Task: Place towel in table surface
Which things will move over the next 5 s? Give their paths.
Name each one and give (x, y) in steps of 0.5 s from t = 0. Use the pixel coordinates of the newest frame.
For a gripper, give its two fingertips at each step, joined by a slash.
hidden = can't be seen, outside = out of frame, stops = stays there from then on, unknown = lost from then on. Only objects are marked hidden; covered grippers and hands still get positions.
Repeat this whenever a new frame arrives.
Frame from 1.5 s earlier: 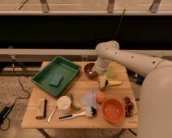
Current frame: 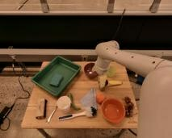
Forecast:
gray towel: (89, 99) (89, 99) (89, 99) (89, 99) (89, 99) (89, 99) (89, 99) (89, 99) (89, 99) (87, 96) (85, 90)
robot's right gripper: (100, 88)/(92, 74) (100, 88)/(92, 74) (100, 88)/(92, 74) (92, 98)/(83, 84) (88, 103)/(80, 90) (91, 105)/(82, 91) (91, 106)/(82, 92) (90, 105)/(83, 96) (87, 101)/(86, 99) (86, 98)/(85, 97) (83, 89)/(82, 88)

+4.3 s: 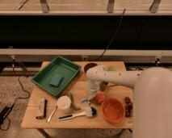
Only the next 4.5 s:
gray towel: (88, 99) (85, 93) (84, 85) (85, 78) (86, 75) (84, 81) (82, 86) (81, 89) stops
robot's right gripper: (87, 100)/(86, 99) (84, 92)/(83, 92) (82, 85)/(82, 84) (84, 78)/(83, 77) (85, 75)/(85, 74) (83, 83)/(82, 83) (81, 88)/(80, 87) (80, 89)/(78, 88) (84, 91)/(77, 84) (86, 92)/(76, 81)

